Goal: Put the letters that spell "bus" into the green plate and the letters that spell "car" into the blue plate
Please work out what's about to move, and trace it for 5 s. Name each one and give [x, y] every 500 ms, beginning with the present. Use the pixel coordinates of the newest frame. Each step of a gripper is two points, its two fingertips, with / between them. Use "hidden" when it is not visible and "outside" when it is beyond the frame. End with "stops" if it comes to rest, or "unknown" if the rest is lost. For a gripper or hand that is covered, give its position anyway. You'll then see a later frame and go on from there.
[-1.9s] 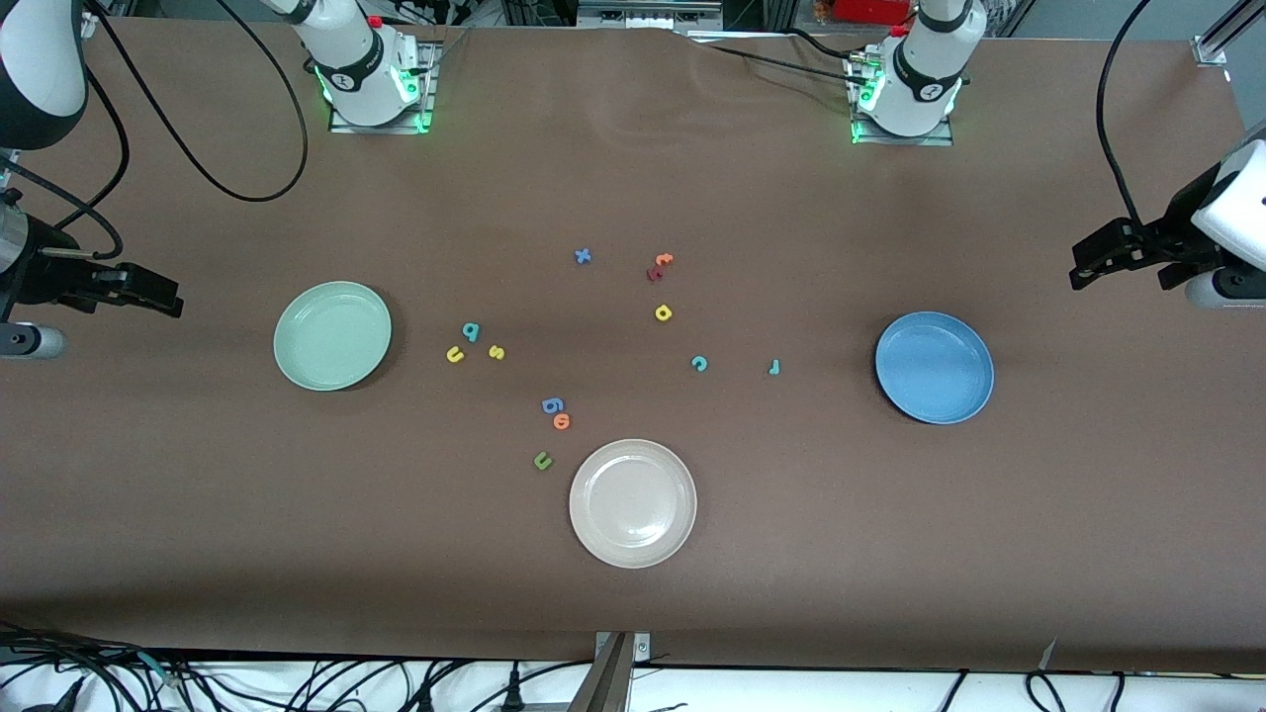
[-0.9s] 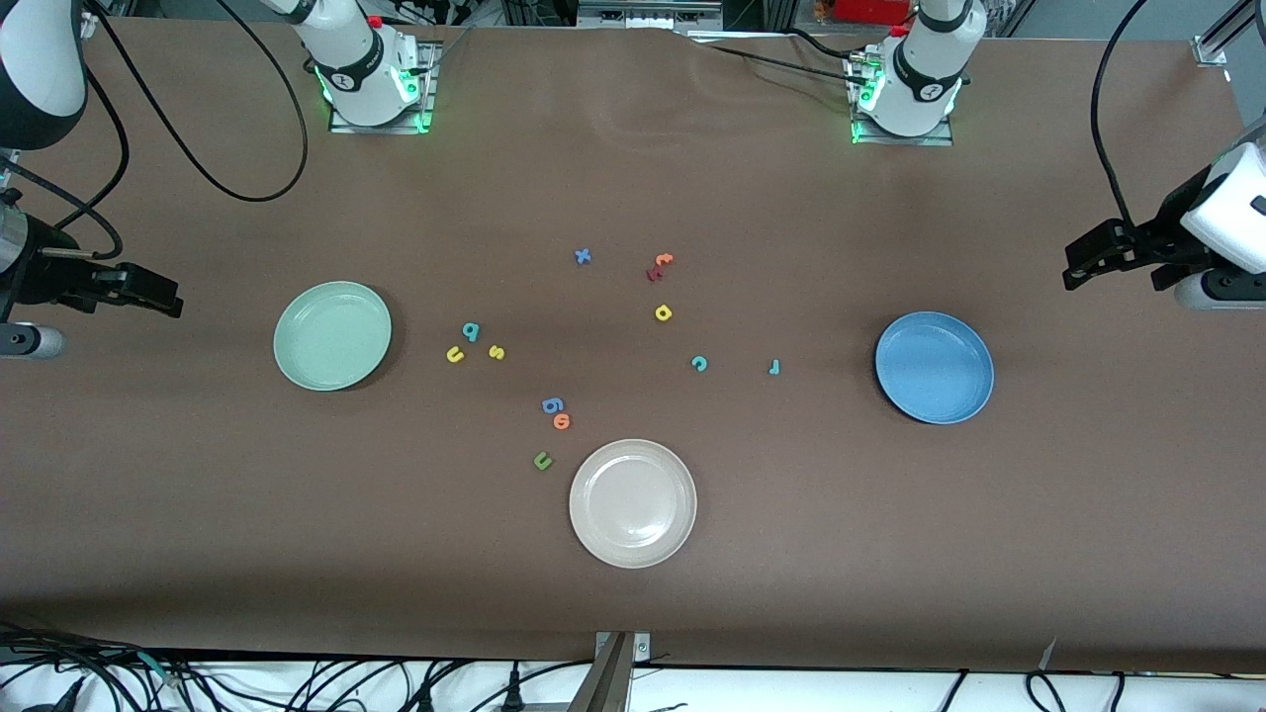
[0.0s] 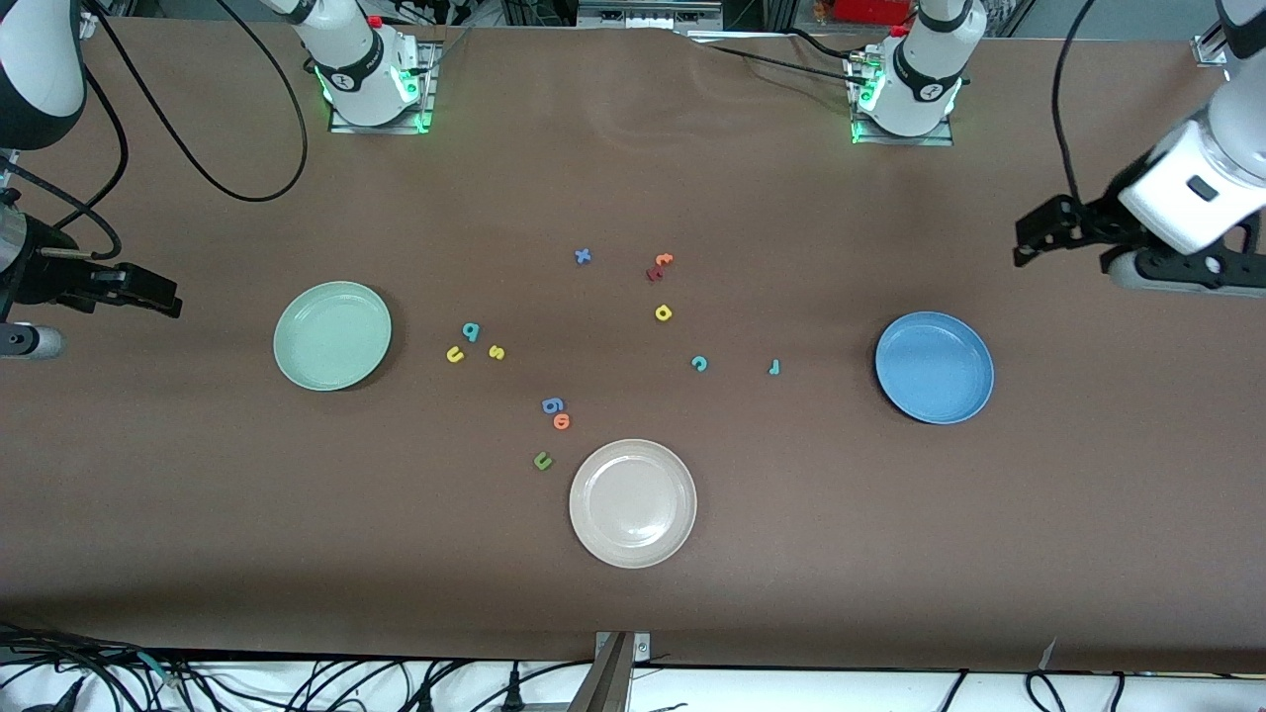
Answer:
robot's left gripper: [1017, 258]/[1097, 265] [994, 252]/[1074, 259] [1020, 261]/[1099, 264] [1021, 261]/[1100, 264] [1021, 261]/[1100, 264] [1021, 261]/[1100, 264] [1021, 261]/[1100, 264] [995, 272]/[1072, 277] [905, 343]/[968, 349] [808, 353]/[864, 364] [769, 361]/[821, 371]
robot's right gripper: [99, 306]/[176, 310] [98, 306]/[176, 310] [98, 306]/[176, 310] [98, 306]/[176, 310] [99, 306]/[177, 310] [99, 306]/[177, 310] [99, 306]/[177, 310] [99, 306]/[177, 310] [98, 306]/[176, 310] [139, 322]/[214, 326] [247, 334]/[314, 352]

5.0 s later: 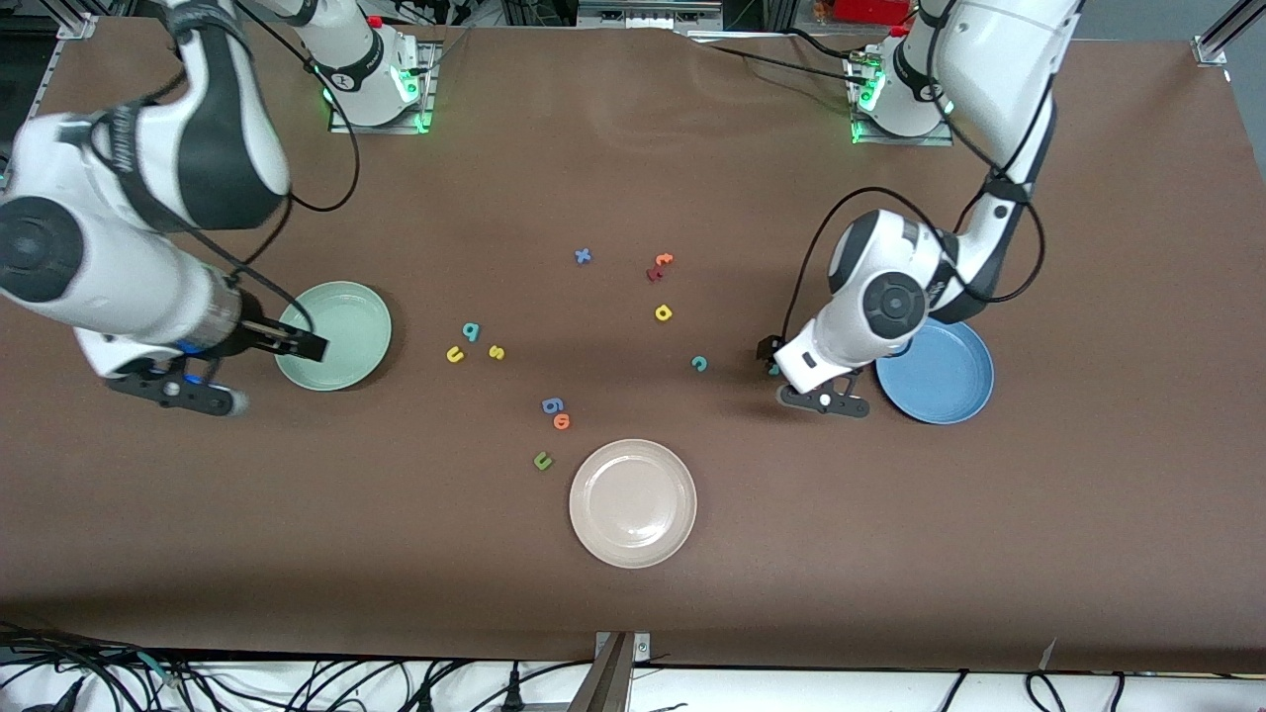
teal letter r: [773, 366] hidden hidden hidden hidden hidden hidden hidden hidden hidden [904, 390]
robot's left gripper: [768, 361]/[820, 371] [752, 367]/[799, 374] [756, 362]/[790, 365] [761, 362]/[777, 362] [767, 362]/[772, 362] [783, 359]/[789, 359] [877, 366]/[883, 367] [948, 373]/[955, 373] [919, 376]/[948, 381] [824, 371]/[879, 377] [723, 378]/[775, 374]
robot's right gripper: [249, 334]/[316, 352] [351, 342]/[407, 367] [407, 336]/[454, 360] [426, 326]/[470, 350] [433, 322]/[476, 346] [448, 325]/[481, 343] [453, 326]/[485, 344] [457, 323]/[489, 341] [459, 327]/[487, 342] stops

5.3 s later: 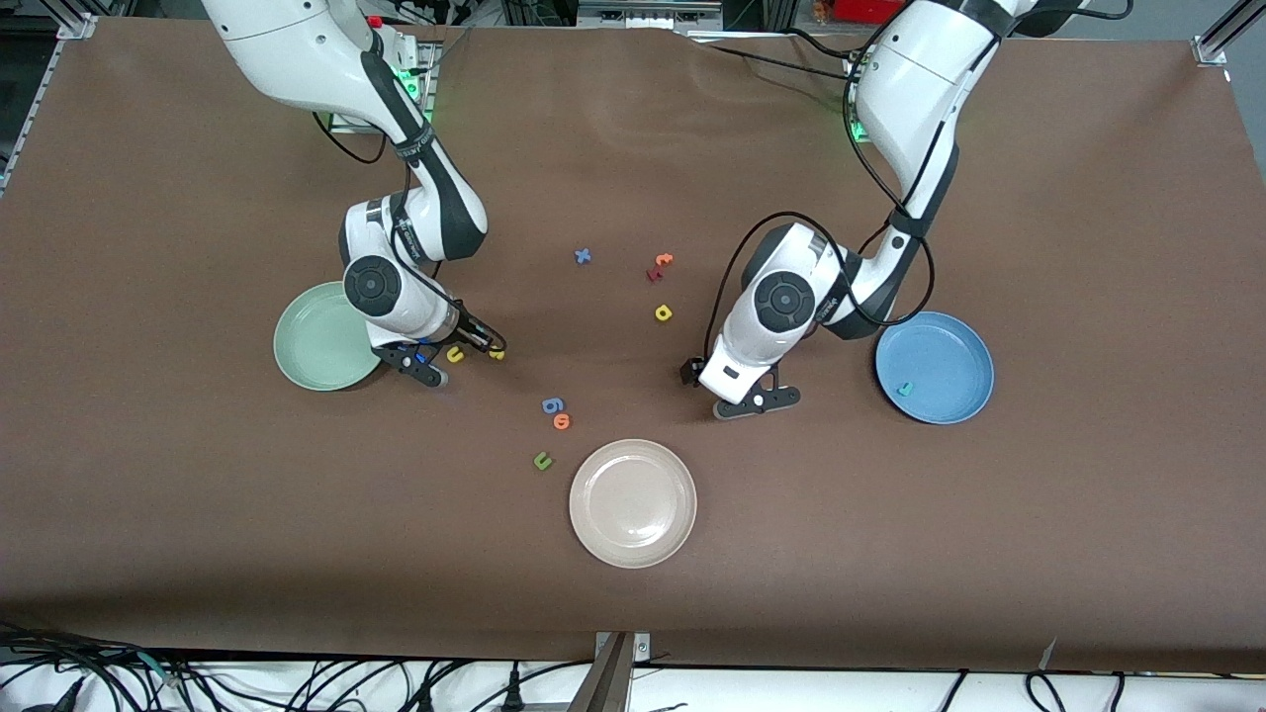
teal letter b: hidden hidden [381, 321] [347, 322] [314, 322] [314, 324] [314, 324] hidden hidden [314, 324] [314, 324]
robot's left gripper: [694, 379]/[743, 370] [676, 368]/[723, 359] [687, 368]/[713, 363] [690, 366]/[704, 363] [691, 366]/[705, 362] [762, 382]/[776, 379] [849, 377]/[865, 377] [904, 366]/[919, 371] [917, 362]/[945, 376] [842, 356]/[893, 370] [712, 348]/[765, 344]
robot's right gripper: [467, 332]/[479, 339] [437, 325]/[449, 333] [342, 324]/[357, 330] [290, 322]/[304, 325] [299, 321]/[314, 324] [286, 327]/[328, 335] [314, 345]/[361, 359] [378, 350]/[422, 373] [424, 347]/[461, 379] [432, 340]/[467, 372] [439, 335]/[469, 363]

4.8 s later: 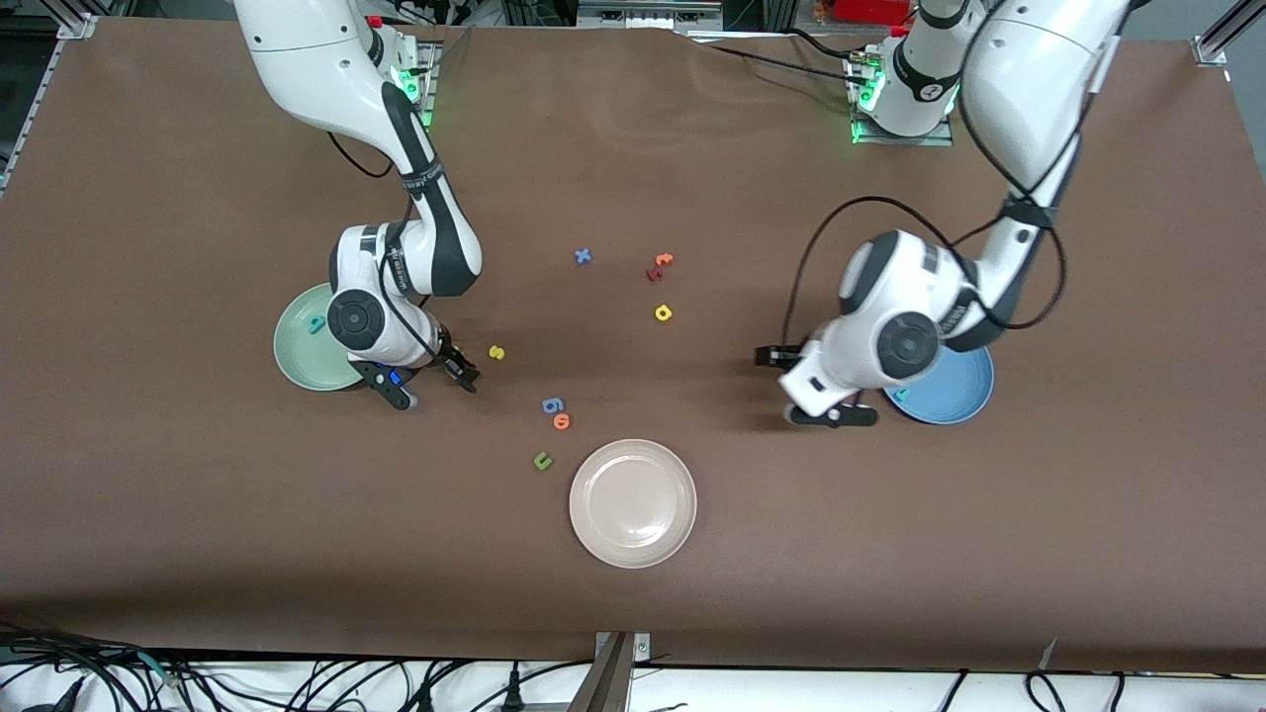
robot's left gripper: [767, 358]/[819, 361] [662, 332]/[712, 322] [646, 328]/[693, 313] [644, 321]/[679, 308] [648, 318]/[673, 309] [653, 317]/[668, 311] [659, 318]/[673, 313] [753, 336]/[770, 332] [858, 356]/[876, 355] [923, 361]/[940, 366] [916, 356]/[965, 377]
robot's right gripper: [436, 336]/[470, 368] [442, 342]/[465, 364] [444, 341]/[466, 362] [450, 346]/[464, 358] [452, 347]/[462, 356] [444, 333]/[454, 342] [377, 322]/[389, 330] [340, 323]/[352, 329] [337, 325]/[350, 331] [326, 321]/[362, 335] [334, 327]/[380, 349]

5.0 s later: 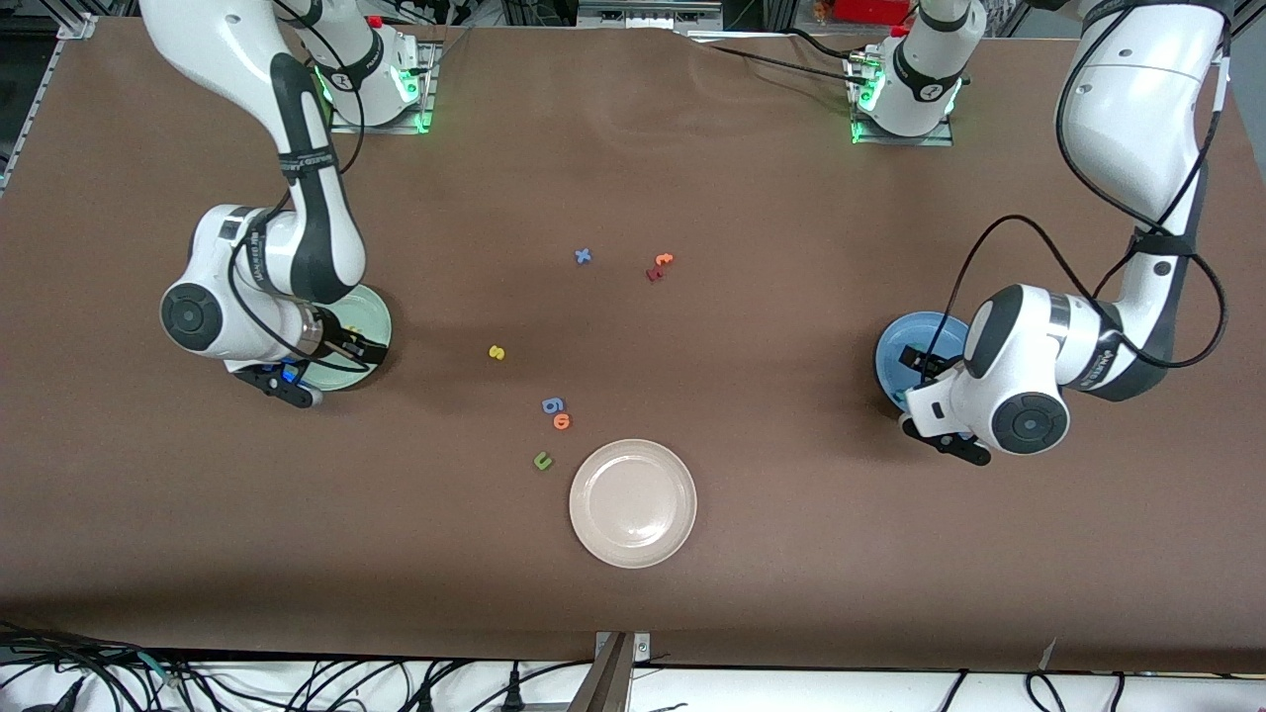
yellow letter s: [497, 352] [497, 352] [497, 352] hidden hidden hidden hidden hidden hidden [351, 301] [349, 304]
robot's left gripper: [916, 356]/[966, 377] [991, 301]/[1057, 321] [1025, 288]/[1095, 298] [1060, 269]/[1136, 273] [1068, 236]/[1151, 240] [1064, 252]/[1146, 256] stops
robot's right gripper: [335, 327]/[381, 349] [413, 336]/[456, 364] [449, 350]/[492, 374] [473, 340]/[517, 361] [471, 346]/[509, 364] [478, 349]/[507, 363] [488, 354]/[500, 360] [468, 347]/[480, 353] [369, 316]/[382, 322] [339, 303]/[352, 308] [333, 302]/[352, 308]

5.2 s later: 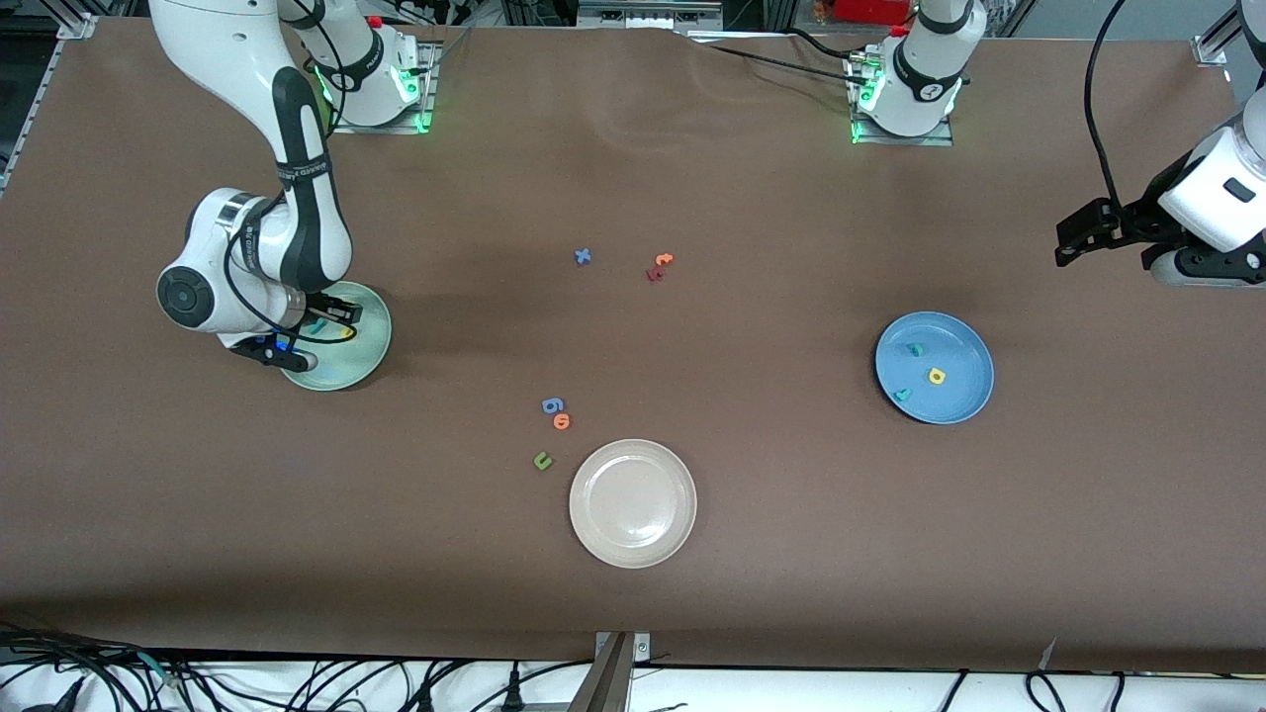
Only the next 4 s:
robot's right gripper: [327, 301]/[356, 309] [287, 304]/[335, 320] [224, 294]/[280, 310] [186, 273]/[250, 287] [157, 263]/[224, 278] [130, 277]/[196, 289] [86, 277]/[157, 284] [61, 265]/[135, 271] [59, 259]/[139, 266]

